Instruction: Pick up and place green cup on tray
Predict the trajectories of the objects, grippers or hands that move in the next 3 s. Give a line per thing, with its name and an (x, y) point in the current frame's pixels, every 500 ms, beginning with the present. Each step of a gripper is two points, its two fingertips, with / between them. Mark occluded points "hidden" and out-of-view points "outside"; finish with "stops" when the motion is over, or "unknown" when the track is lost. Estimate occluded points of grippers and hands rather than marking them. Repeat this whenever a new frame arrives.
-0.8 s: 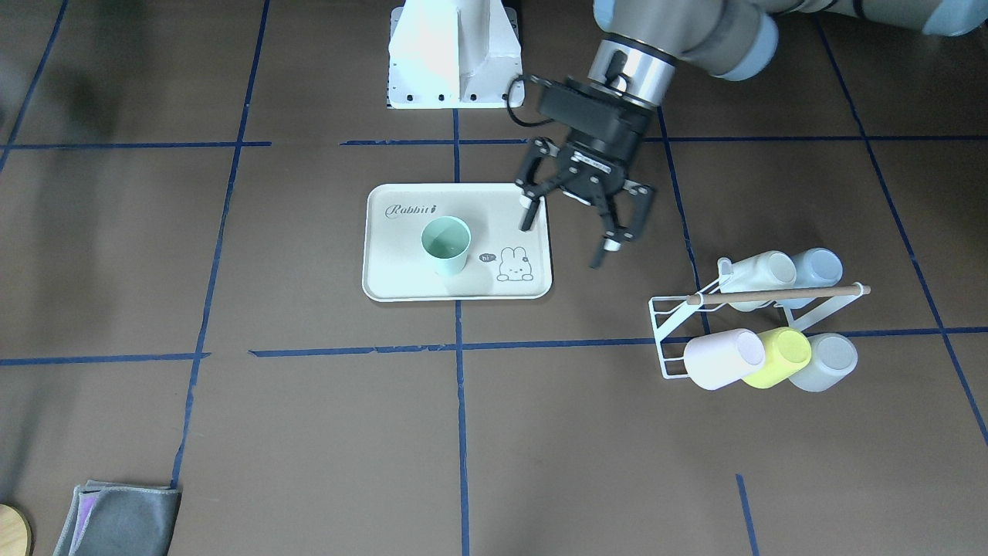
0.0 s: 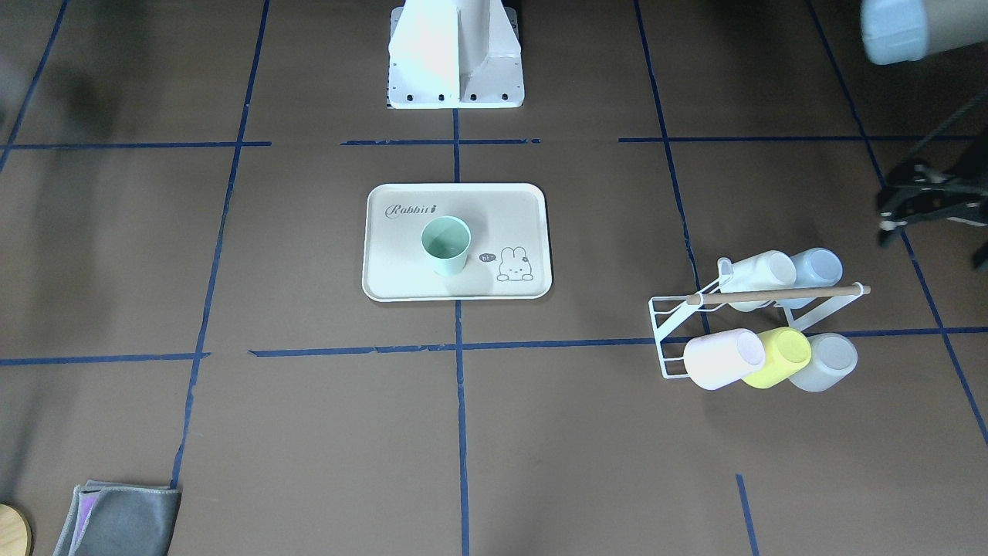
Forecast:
robot's left gripper: (982, 264)/(895, 243) outside outside outside outside outside outside

